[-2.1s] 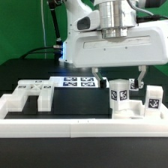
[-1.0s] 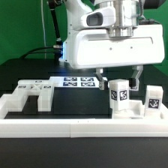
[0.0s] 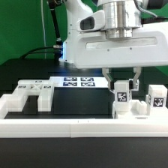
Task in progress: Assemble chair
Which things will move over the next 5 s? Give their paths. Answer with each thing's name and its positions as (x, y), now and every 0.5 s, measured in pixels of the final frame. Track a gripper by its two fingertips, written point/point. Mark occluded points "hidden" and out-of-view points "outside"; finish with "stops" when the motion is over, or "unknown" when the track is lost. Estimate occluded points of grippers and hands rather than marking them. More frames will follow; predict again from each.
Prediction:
gripper: (116, 89)/(130, 89) (118, 89)/(129, 90) (118, 89)/(128, 90) (113, 89)/(139, 91) (110, 90)/(141, 90) (108, 91)/(139, 89) (114, 91)/(132, 90) (118, 91)/(132, 91) (118, 91)/(130, 91) (120, 90)/(128, 91) (114, 89)/(132, 92)

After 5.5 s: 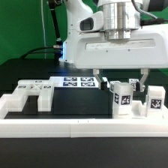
gripper: (107, 90)/(137, 91) (105, 91)/(137, 90) (114, 91)/(129, 90) (114, 91)/(128, 91) (121, 91)/(132, 91) (122, 90)/(130, 92) (115, 90)/(138, 92) (109, 91)/(140, 92) (110, 92)/(141, 92) (116, 92)/(135, 92) (119, 92)/(133, 92)

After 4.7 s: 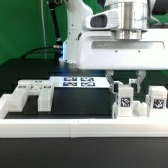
gripper: (118, 92)/(132, 92) (119, 92)/(133, 92) (120, 91)/(131, 93) (121, 91)/(130, 93) (112, 91)/(139, 93) (109, 91)/(141, 93) (109, 92)/(140, 93) (117, 92)/(131, 92) (118, 91)/(132, 92) (122, 92)/(133, 93) (124, 91)/(132, 93)

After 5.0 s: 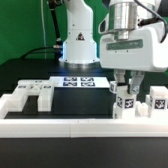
white chair leg: (126, 102) (126, 102) (126, 102) (126, 102) (124, 102) (121, 101) (119, 100) (118, 99) stops
white chair leg: (159, 102) (159, 102) (159, 102) (159, 102) (156, 102) (153, 102) (152, 102) (151, 101) stops
white chair seat: (138, 114) (138, 114) (138, 114) (138, 114) (135, 114) (134, 113) (133, 113) (132, 113) stops
gripper: (124, 91)/(132, 93) (116, 90)/(142, 93) (112, 90)/(143, 93) (109, 91)/(140, 92) (111, 92)/(134, 92) (116, 91)/(130, 92) (112, 89)/(125, 91) (105, 83)/(134, 87) (105, 74)/(135, 76) (105, 75)/(135, 78) (104, 84)/(133, 86)

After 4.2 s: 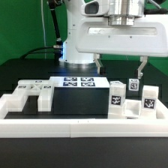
white chair leg: (117, 99) (117, 99) (117, 99) (117, 99) (117, 99) (117, 99) (118, 98) (118, 94) (113, 78) (108, 69) (103, 70)
white chair leg: (150, 101) (150, 101) (150, 101) (150, 101) (150, 101) (149, 101) (150, 100) (150, 98) (146, 83) (140, 73) (136, 74)
white chair seat: (132, 113) (132, 113) (132, 113) (132, 113) (132, 113) (132, 112) (133, 111) (132, 109) (127, 94) (122, 84) (118, 79)
gripper: (105, 75)/(135, 77) (106, 80)/(136, 82) (104, 83)/(133, 86) (102, 92)/(131, 95) (100, 103)/(128, 107) (99, 110)/(126, 114) (105, 111)/(119, 113) (111, 110)/(113, 110) (106, 94)/(107, 94) (100, 82)/(102, 82) (97, 73)/(99, 73)

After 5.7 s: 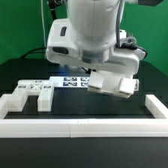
white chair leg: (96, 80) (84, 99) (83, 101) stops
white chair leg: (127, 86) (110, 106) (106, 106) stops
white chair seat: (112, 81) (105, 88) (103, 88) stops
gripper: (91, 73)/(93, 73) (85, 74)/(94, 76) (74, 74)/(99, 79) (59, 74)/(86, 78) (57, 78)/(84, 82) (52, 77)/(81, 78) (40, 77)/(69, 78) (30, 79)/(58, 80) (28, 82)/(55, 83) (30, 85)/(56, 84) (30, 91)/(56, 91)

